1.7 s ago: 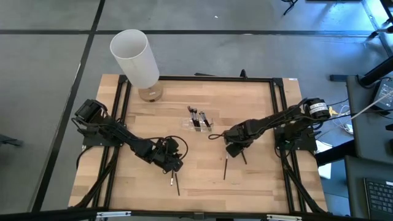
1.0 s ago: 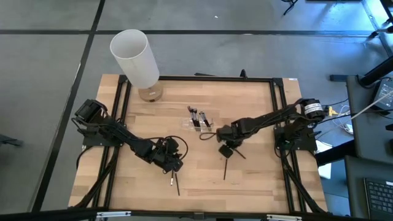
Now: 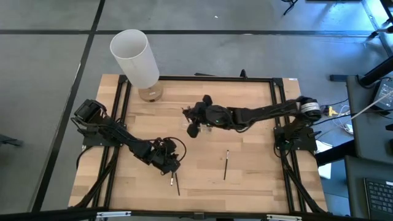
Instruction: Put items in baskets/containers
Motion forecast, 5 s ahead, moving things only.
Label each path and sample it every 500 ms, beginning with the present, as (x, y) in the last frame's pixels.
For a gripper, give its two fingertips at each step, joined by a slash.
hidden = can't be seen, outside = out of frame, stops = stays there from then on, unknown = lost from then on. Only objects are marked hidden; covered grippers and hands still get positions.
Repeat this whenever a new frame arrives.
black brush with silver ferrule: (226, 165) (226, 165) (226, 165) (226, 165) (226, 165) (226, 165) (226, 165) (226, 165) (227, 166) (231, 166) (234, 161)
robot's left gripper: (176, 151)/(179, 155) (167, 150)/(170, 154) (166, 149)/(170, 153) (167, 149)/(170, 152) (168, 146)/(172, 150) (170, 144)/(174, 148) stops
robot's right gripper: (184, 111)/(184, 111) (179, 110)/(179, 109) (178, 116)/(180, 112) (197, 139)/(197, 135) (223, 174)/(223, 171) (230, 182)/(229, 179) (229, 161)/(231, 157) (224, 154)/(228, 149) (227, 158)/(231, 154) (225, 163)/(227, 158) (225, 161)/(225, 160)

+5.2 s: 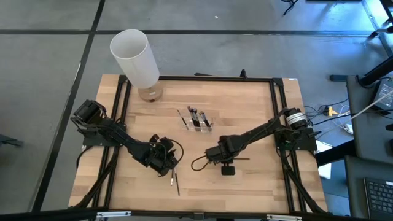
black brush with silver ferrule: (235, 158) (228, 157) (214, 153) hidden hidden (183, 118) stops
thin fine-tipped makeup brush: (177, 181) (177, 181) (177, 181) (177, 180) (177, 180) (177, 180) (177, 180) (177, 180) (177, 180) (178, 181) (191, 182)
robot's left gripper: (173, 146)/(176, 150) (173, 146)/(176, 150) (173, 145)/(176, 149) (169, 144)/(172, 148) (169, 144)/(172, 147) (169, 143)/(173, 146) (168, 143)/(172, 146) (168, 150)/(171, 154) (162, 147)/(166, 150) (150, 145)/(154, 148) (148, 144)/(153, 147)
robot's right gripper: (225, 161)/(225, 160) (224, 160)/(224, 159) (191, 143)/(191, 142) (172, 107)/(172, 106) (179, 112)/(179, 111) (181, 113)/(182, 112) (182, 121)/(183, 117) (193, 154)/(194, 149) (189, 172)/(187, 168) (174, 179)/(171, 175) (173, 179)/(169, 176)

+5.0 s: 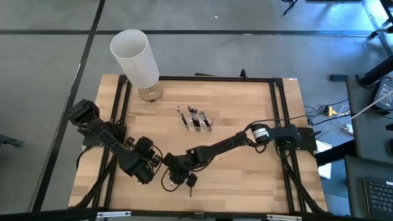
black brush with silver ferrule: (173, 171) hidden hidden hidden hidden hidden (183, 118) stops
thin fine-tipped makeup brush: (192, 182) (201, 184) (206, 185) (209, 185) (209, 185) (209, 185) (207, 185) (204, 185) (201, 184) (198, 183) (194, 183)
robot's left gripper: (148, 144)/(152, 147) (148, 144)/(152, 147) (148, 144)/(152, 148) (146, 149)/(150, 152) (146, 149)/(151, 152) (150, 142)/(155, 145) (150, 143)/(154, 146) (150, 144)/(154, 147) (151, 143)/(155, 146) (156, 143)/(160, 146) (156, 145)/(160, 148)
robot's right gripper: (173, 179)/(169, 176) (176, 175)/(173, 173) (189, 163)/(188, 162) (188, 155)/(188, 155) (195, 124)/(195, 124) (188, 115)/(189, 115) (181, 115)/(181, 114) (181, 121)/(183, 118) (202, 162)/(202, 160) (207, 181)/(205, 177) (200, 179)/(197, 177)

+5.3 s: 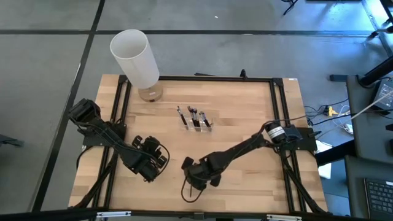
thin fine-tipped makeup brush: (192, 182) (186, 180) (184, 174) (188, 161) (185, 153) (181, 150) hidden hidden hidden hidden (201, 147)
robot's left gripper: (156, 145)/(160, 148) (156, 144)/(160, 148) (156, 143)/(160, 146) (156, 141)/(160, 145) (154, 140)/(158, 144) (164, 142)/(168, 146) (171, 143)/(175, 146) (169, 144)/(171, 145) (178, 143)/(178, 144) (197, 146)/(198, 147) (201, 147)/(201, 147)
robot's right gripper: (198, 176)/(195, 174) (189, 175)/(185, 173) (191, 169)/(191, 169) (193, 154)/(193, 154) (197, 141)/(197, 141) (204, 134)/(204, 133) (219, 145)/(219, 144) (221, 156)/(221, 155) (217, 144)/(218, 142) (212, 148)/(213, 143) (205, 148)/(207, 143)

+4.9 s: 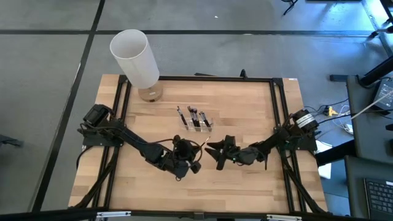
thin fine-tipped makeup brush: (201, 147) (202, 148) (203, 148) hidden hidden hidden (181, 120) stops
robot's left gripper: (201, 146)/(201, 147) (203, 147)/(203, 148) (203, 150)/(204, 150) (196, 144)/(198, 148) (170, 137)/(174, 142) (168, 137)/(173, 142) (168, 137)/(173, 142) (169, 137)/(174, 142) (186, 129)/(190, 133) (184, 102)/(188, 108) (172, 94)/(175, 99)
robot's right gripper: (204, 150)/(206, 145) (204, 146)/(206, 142) (204, 145)/(205, 144) (195, 135)/(195, 134) (178, 126)/(178, 125) (181, 114)/(181, 113) (182, 118)/(183, 113) (197, 129)/(198, 124) (217, 141)/(216, 138) (232, 122)/(231, 120) (243, 113)/(243, 112)

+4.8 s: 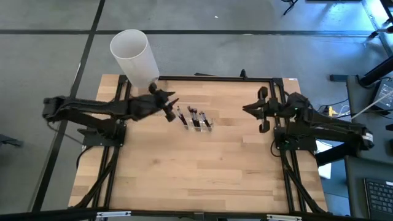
robot's left gripper: (176, 93)/(179, 99) (163, 97)/(166, 102) (151, 97)/(154, 103) (150, 101)/(152, 106) (153, 106)/(155, 112) (157, 114)/(158, 119) stops
robot's right gripper: (241, 110)/(241, 109) (240, 114)/(240, 114) (248, 112)/(248, 112) (248, 116)/(248, 116) (245, 120)/(245, 120) stops

